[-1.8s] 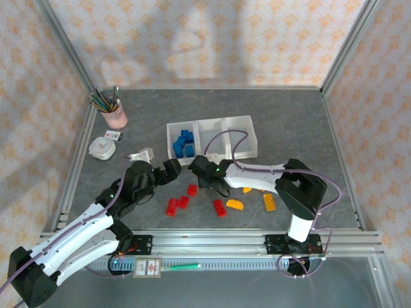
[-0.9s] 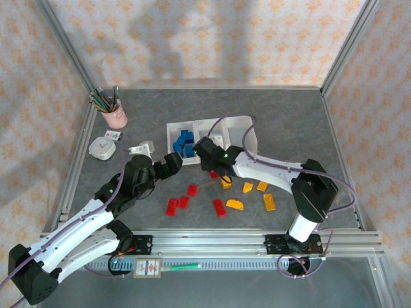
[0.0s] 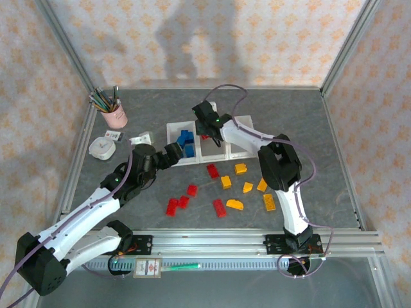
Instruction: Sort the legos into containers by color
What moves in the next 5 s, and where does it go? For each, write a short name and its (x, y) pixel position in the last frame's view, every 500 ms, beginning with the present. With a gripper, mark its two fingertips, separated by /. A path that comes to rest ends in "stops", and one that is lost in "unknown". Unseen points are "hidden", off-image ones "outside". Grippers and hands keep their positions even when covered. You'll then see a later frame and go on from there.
long red lego: (213, 171) (213, 171) hidden hidden hidden hidden hidden hidden (202, 138) stops
robot's left gripper: (153, 151)/(174, 143) (155, 151)/(175, 144) (158, 159)/(177, 151) (159, 163)/(178, 155) (158, 162)/(177, 154) (159, 160)/(178, 152) (159, 152)/(179, 145) (155, 150)/(176, 142) (155, 148)/(176, 141) (154, 152)/(173, 145) (149, 166)/(168, 158)
robot's right gripper: (201, 127)/(213, 126) (208, 132)/(220, 131) (206, 167)/(218, 163) (208, 173)/(218, 169) (207, 172)/(214, 170) (209, 171)/(214, 169) (211, 148)/(217, 147) (206, 134)/(213, 133) (203, 129)/(212, 127) (203, 150)/(215, 148) (188, 181)/(205, 178)

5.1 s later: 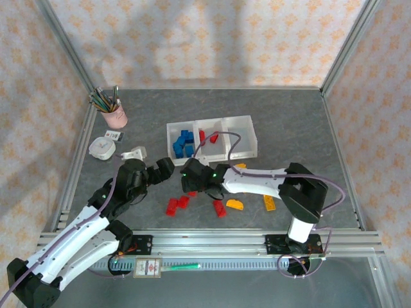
square red lego: (192, 190) (192, 190) hidden hidden hidden hidden hidden (208, 132) stops
robot's left gripper: (148, 167)/(167, 158) (146, 169)/(165, 160) (146, 169)/(165, 160) (147, 169)/(167, 161) (151, 158)/(172, 150) (150, 155)/(171, 147) (150, 155)/(170, 147) (149, 154)/(169, 146) (154, 155)/(173, 147) (166, 164)/(185, 157) (164, 167)/(182, 160)
robot's right gripper: (187, 184)/(204, 181) (185, 186)/(199, 185) (191, 189)/(200, 188) (197, 179)/(203, 178) (206, 131)/(213, 131) (201, 127)/(207, 126) (199, 126)/(207, 126) (201, 121)/(211, 120) (211, 133)/(224, 133) (209, 176)/(224, 173) (208, 199)/(222, 195)

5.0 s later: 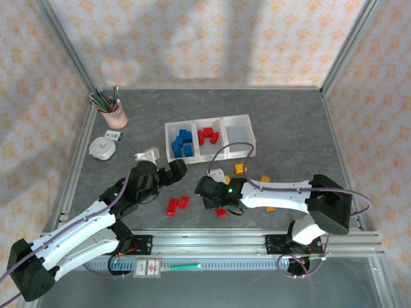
long red lego: (219, 208) (219, 208) (217, 207) (215, 182) (211, 139) (207, 146) stops
robot's left gripper: (164, 167)/(182, 160) (161, 168)/(180, 160) (160, 168)/(179, 160) (156, 163)/(175, 156) (152, 154)/(172, 146) (151, 152)/(171, 143) (150, 152)/(169, 144) (146, 164)/(165, 155) (140, 170)/(158, 159) stops
robot's right gripper: (208, 199)/(222, 195) (211, 203)/(221, 199) (212, 205)/(219, 202) (205, 181)/(211, 179) (208, 132)/(215, 132) (204, 127)/(214, 127) (202, 137)/(215, 135) (191, 186)/(206, 177) (182, 210)/(196, 196) (179, 206)/(190, 196) (180, 203)/(187, 196)

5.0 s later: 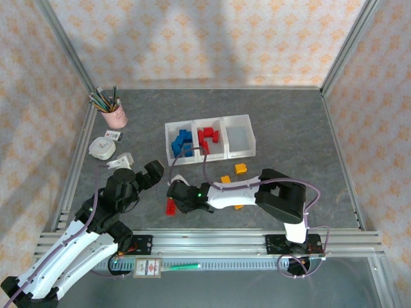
robot's left gripper: (138, 171)/(156, 161) (138, 172)/(157, 161) (146, 167)/(166, 158) (152, 160)/(172, 152) (151, 159)/(171, 150) (147, 160)/(166, 151) (134, 166)/(153, 156) (128, 173)/(147, 161) stops
robot's right gripper: (180, 203)/(187, 196) (184, 195)/(191, 190) (205, 153)/(213, 151) (208, 137)/(218, 135) (206, 135)/(219, 133) (192, 143)/(207, 139) (175, 183)/(191, 177) (163, 203)/(180, 195) (165, 207)/(181, 199) (174, 206)/(185, 200) (174, 204)/(181, 201)

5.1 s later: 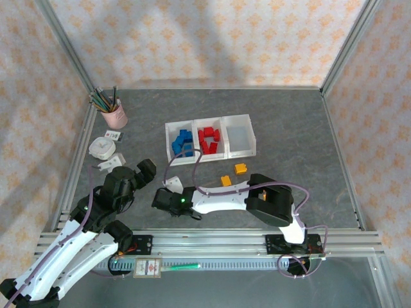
robot's left gripper: (127, 174)/(146, 161) (130, 171)/(149, 158) (145, 164)/(165, 154) (148, 160)/(168, 151) (152, 159)/(171, 150) (168, 160)/(187, 154) (176, 161)/(195, 155) (175, 160)/(194, 155) (174, 157)/(194, 152) (174, 150)/(195, 144) (171, 148)/(191, 141)
robot's right gripper: (175, 204)/(181, 201) (182, 186)/(189, 184) (206, 142)/(213, 141) (204, 131)/(213, 131) (213, 134)/(225, 134) (231, 163)/(248, 164) (233, 166)/(249, 166) (235, 166)/(244, 166) (236, 148)/(245, 148) (233, 121)/(241, 122) (231, 123)/(241, 124)

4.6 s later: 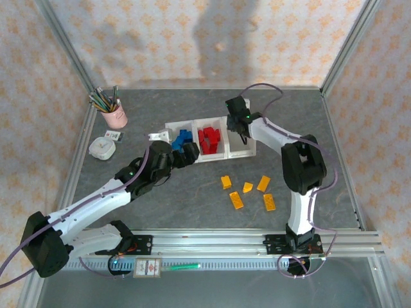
robot's left gripper: (173, 149)/(193, 143) (171, 148)/(191, 141) (170, 147)/(190, 140) (171, 151)/(190, 145) (181, 163)/(200, 159) (182, 164)/(202, 159) (182, 164)/(201, 159) (178, 159)/(199, 155) (172, 151)/(192, 145) (169, 150)/(188, 143) (168, 150)/(188, 143)
robot's right gripper: (233, 122)/(241, 123) (229, 123)/(240, 123) (231, 118)/(238, 119) (236, 131)/(243, 132) (242, 171)/(255, 173) (241, 181)/(253, 183) (242, 181)/(250, 183) (241, 150)/(249, 151) (234, 122)/(241, 123) (230, 115)/(238, 117) (229, 114)/(238, 116)

